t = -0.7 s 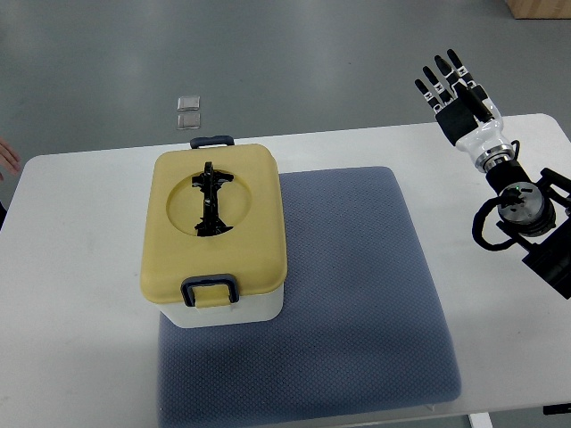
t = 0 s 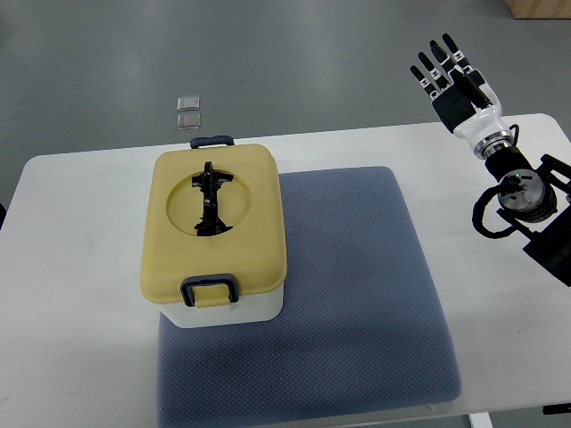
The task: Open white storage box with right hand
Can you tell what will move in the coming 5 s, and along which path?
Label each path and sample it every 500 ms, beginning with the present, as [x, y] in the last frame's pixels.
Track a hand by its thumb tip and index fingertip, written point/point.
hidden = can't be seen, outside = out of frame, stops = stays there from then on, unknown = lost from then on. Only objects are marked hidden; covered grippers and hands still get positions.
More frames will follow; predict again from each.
yellow box lid with black handle: [214, 221] [214, 221] [214, 221] [214, 221] [214, 221] [214, 221] [221, 182] [261, 138] [382, 183] [382, 251] [374, 259]
white and black robot hand: [455, 71]/[445, 35] [394, 104]/[362, 61] [334, 136]/[278, 88] [279, 166]/[206, 111] [246, 182]/[176, 127] [223, 187]/[167, 153] [230, 143]/[187, 128] [277, 94]/[239, 87] [390, 143]/[354, 134] [394, 230]/[349, 196] [435, 181]/[389, 126]

